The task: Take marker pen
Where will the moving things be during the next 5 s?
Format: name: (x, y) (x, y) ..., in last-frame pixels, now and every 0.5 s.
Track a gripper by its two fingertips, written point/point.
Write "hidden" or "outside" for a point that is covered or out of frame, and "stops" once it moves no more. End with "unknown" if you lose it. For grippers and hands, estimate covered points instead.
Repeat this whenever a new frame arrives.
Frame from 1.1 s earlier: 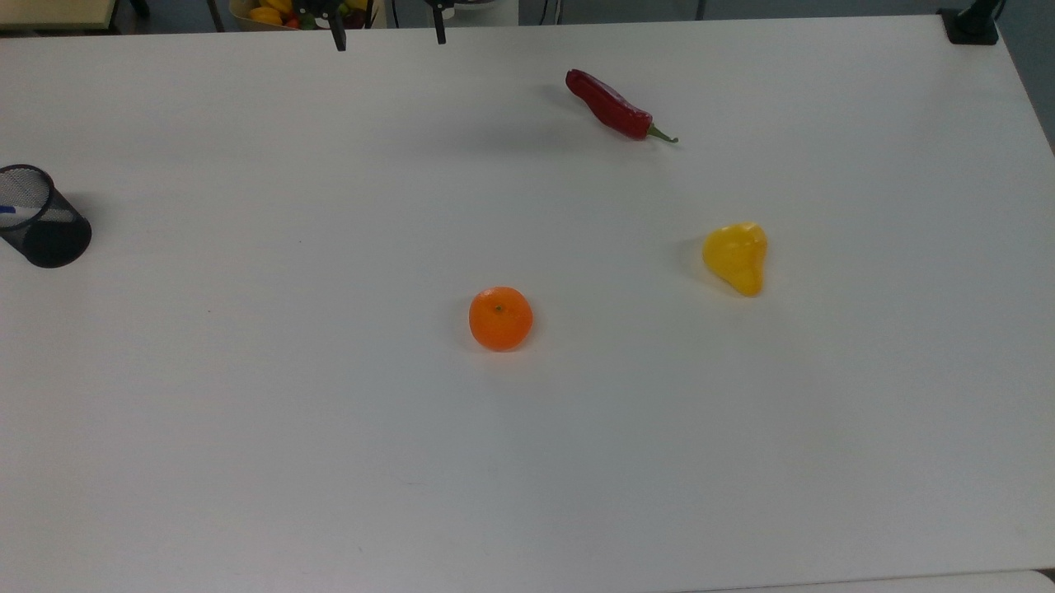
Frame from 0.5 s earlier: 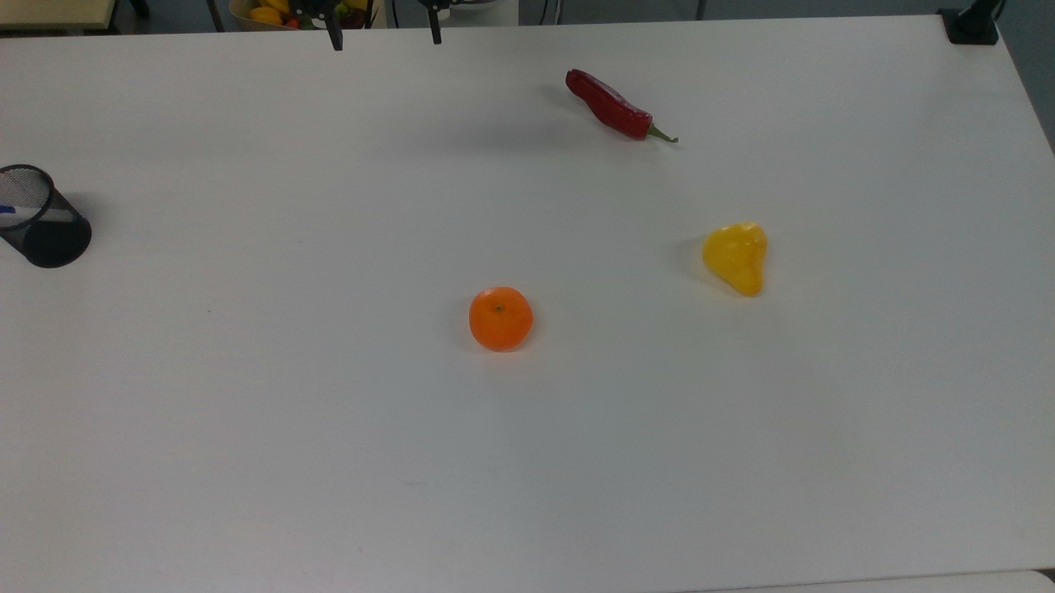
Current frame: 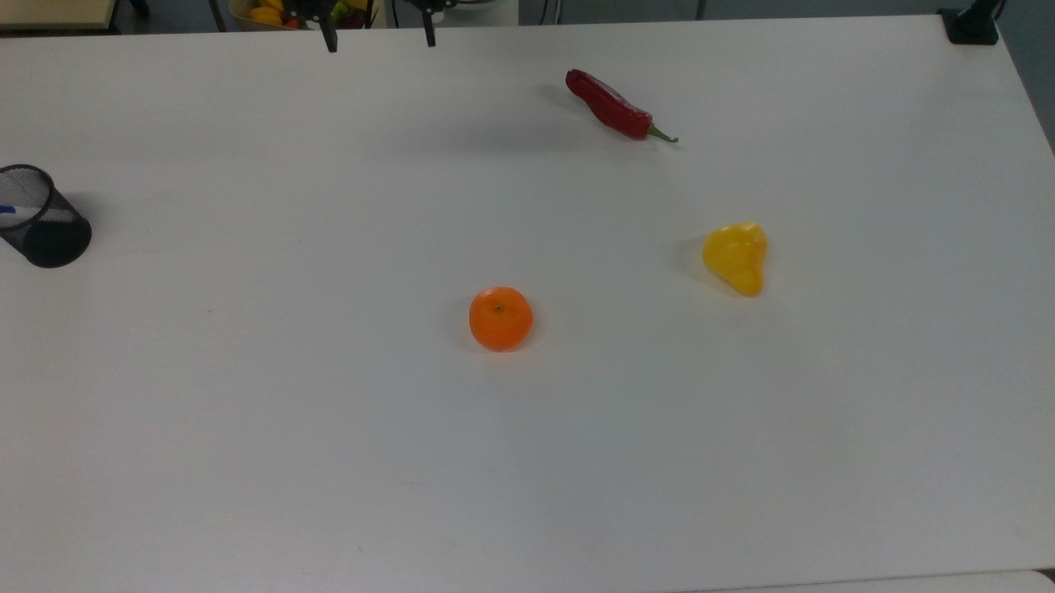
gripper: (338, 51)/(427, 46) (250, 64)/(340, 69) (124, 106)/(208, 130) (0, 112)/(68, 152) outside/(4, 186) outside outside outside outside outside outside

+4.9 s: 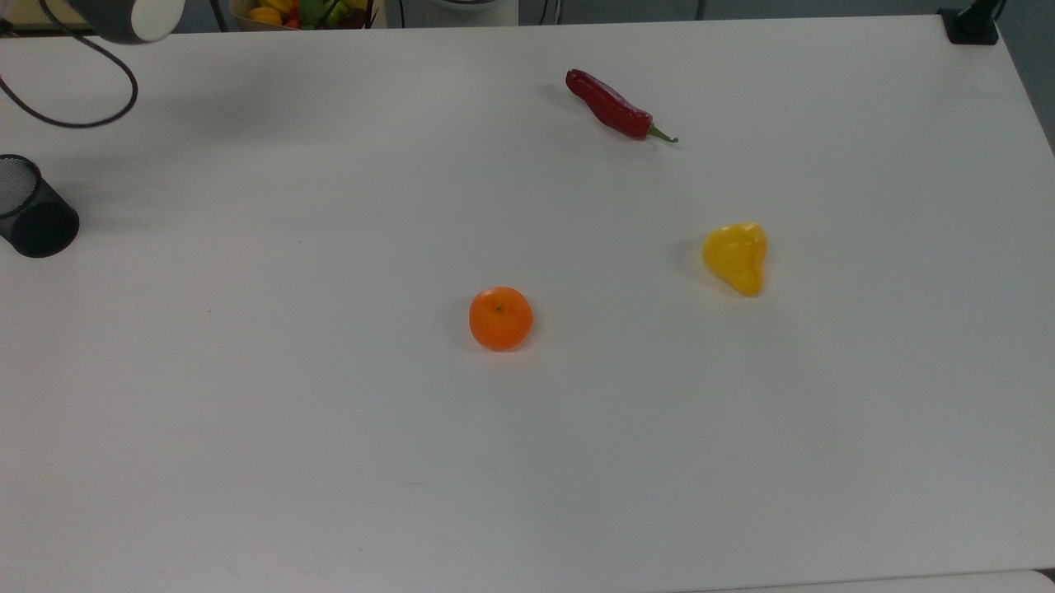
blue and white marker pen: hidden hidden (102, 176) (290, 185) (393, 202) (425, 225) (433, 235) (442, 244) stops
gripper: outside outside (9, 174)/(23, 181) (304, 231)/(321, 234) (387, 264)/(403, 266) (418, 274)/(432, 275) (425, 283)/(439, 284) (419, 285)/(453, 286) (401, 279)/(472, 280) (391, 264)/(466, 266) (354, 131)/(439, 137)

